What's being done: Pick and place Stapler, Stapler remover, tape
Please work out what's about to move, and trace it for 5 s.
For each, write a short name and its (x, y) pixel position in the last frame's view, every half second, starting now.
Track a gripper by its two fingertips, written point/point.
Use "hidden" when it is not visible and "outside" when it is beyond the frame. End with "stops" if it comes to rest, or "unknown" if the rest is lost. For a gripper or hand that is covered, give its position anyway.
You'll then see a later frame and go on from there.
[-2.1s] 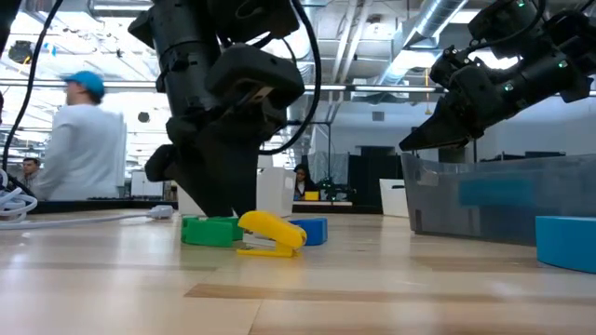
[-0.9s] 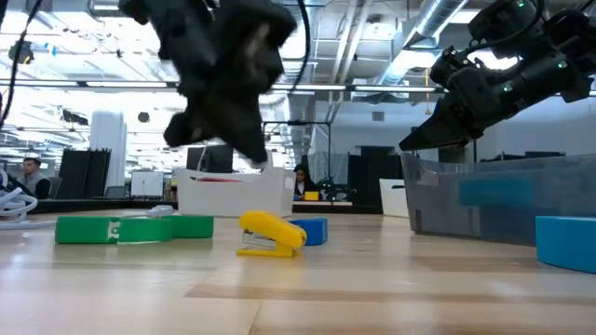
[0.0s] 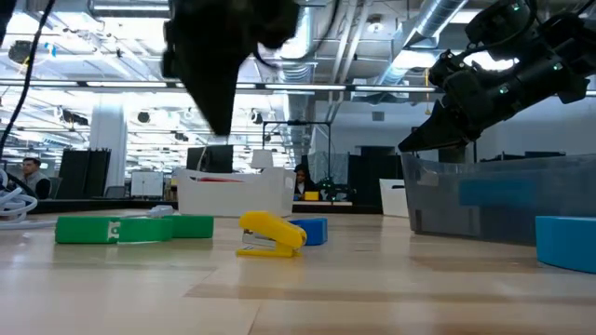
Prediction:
small green stapler: (184, 226) (184, 226) (184, 226) (184, 226) (188, 226) (193, 225) (197, 223) (217, 187) (236, 151) (255, 114) (252, 175)
robot's left gripper: (223, 139)/(223, 139) (204, 175)/(204, 174) (184, 214)/(183, 218) (192, 246)/(195, 252) (201, 236)/(203, 238) (204, 235)/(206, 236) (209, 233)/(211, 234) (229, 214)/(232, 214) (266, 86)/(270, 84) (260, 117)/(264, 116) (258, 182)/(262, 181)
robot's right gripper: (399, 148)/(399, 148) (401, 152)/(401, 152) (402, 154)/(402, 154) (402, 154)/(402, 154) (403, 155)/(403, 155) stops

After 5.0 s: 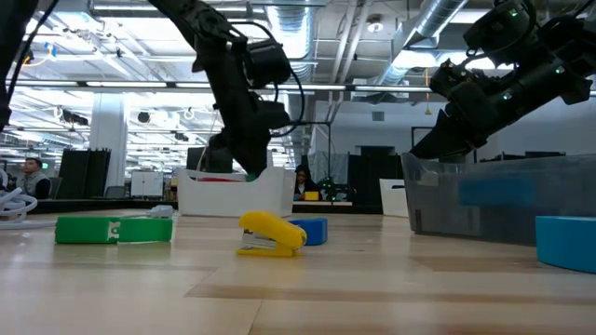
robot's left gripper: (258, 182)/(262, 181) (261, 190)/(268, 189) (262, 189)/(271, 187) (269, 128)/(273, 126) (221, 84)/(221, 84) (142, 120)/(142, 120) (88, 147)/(87, 146) (123, 149)/(118, 135) (62, 222)/(40, 218) (77, 243)/(59, 245) (120, 239)/(112, 242)

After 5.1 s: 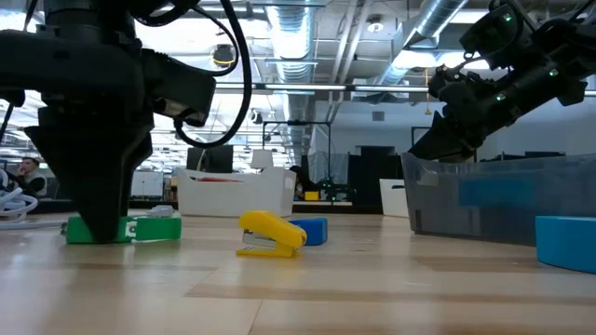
long green stapler: (123, 229) (131, 227) (172, 159) (241, 122) (232, 164) hidden hidden hidden hidden hidden hidden
robot's left gripper: (120, 239)/(113, 242) (121, 236)/(120, 236) (182, 158)/(182, 156) (242, 124)/(243, 124) (234, 162)/(236, 161) (233, 185)/(237, 185) (246, 154)/(254, 149) (259, 113)/(263, 105) (304, 40)/(304, 39) (307, 64)/(307, 64) (295, 38)/(295, 38)

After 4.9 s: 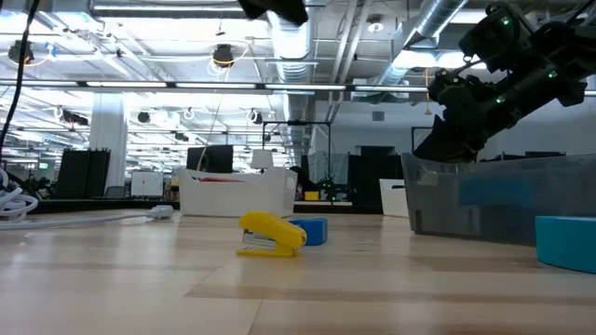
yellow stapler: (271, 234) (271, 234) (271, 234) (271, 234) (271, 234) (275, 234) (277, 215) (277, 168) (277, 121) (279, 82) (262, 100)
robot's left gripper: (306, 20)/(306, 19) (278, 119)/(278, 119) (286, 138)/(275, 127) (284, 186)/(263, 170) (274, 227)/(253, 220) (261, 247)/(248, 244) (265, 244)/(261, 241) (267, 243)/(263, 241) (267, 211)/(263, 206) (274, 79)/(276, 76) (256, 113)/(259, 113)

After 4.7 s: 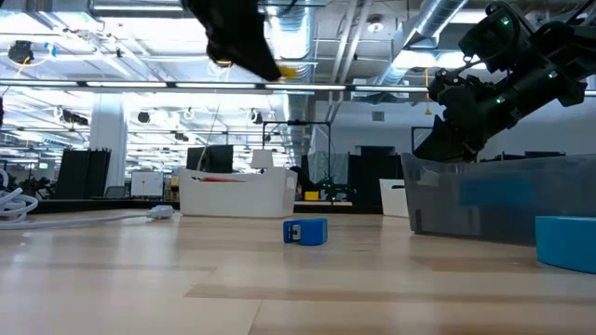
yellow stapler: (280, 72) (250, 118) (211, 167) hidden hidden hidden hidden hidden hidden hidden hidden
robot's left gripper: (275, 81)/(278, 79) (244, 126)/(248, 126) (206, 170)/(210, 171) (210, 176)/(217, 176) (220, 173)/(228, 172) (259, 129)/(259, 129) (299, 45)/(299, 45) (355, 52)/(356, 51) outside (361, 88)/(361, 88) (347, 166)/(347, 165)
robot's right gripper: (405, 164)/(406, 164) (407, 166)/(407, 166) (407, 166)/(407, 166) (407, 166)/(407, 166) (407, 166)/(407, 166) (408, 167)/(408, 167) (408, 167)/(408, 167) (410, 169)/(410, 170) (414, 176)/(415, 176) (418, 180)/(418, 180) (418, 181)/(418, 181)

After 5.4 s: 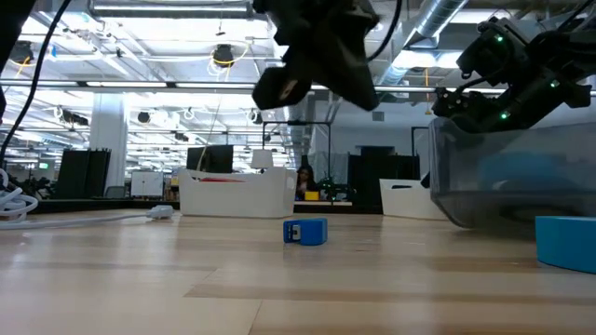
blue stapler: (305, 232) (305, 232) (305, 232) (305, 232) (305, 232) (305, 232) (319, 229) (328, 225) (324, 208) (318, 168) (314, 136)
translucent gray plastic bin: (518, 178) (514, 192) (513, 198) stops
robot's left gripper: (373, 108)/(373, 108) (376, 103)/(376, 103) (333, 126)/(333, 126) (350, 71)/(350, 71) (311, 143)/(311, 143) (289, 195)/(294, 194) (292, 214)/(321, 205) (313, 241)/(353, 227) (316, 245)/(342, 236) (330, 225)/(340, 220) (321, 133)/(327, 129)
robot's right gripper: (422, 185)/(423, 185) (406, 158)/(406, 158) (432, 71)/(432, 71) (452, 85)/(452, 85) (451, 80)/(451, 80) (451, 81)/(451, 81) (454, 92)/(454, 92) stops

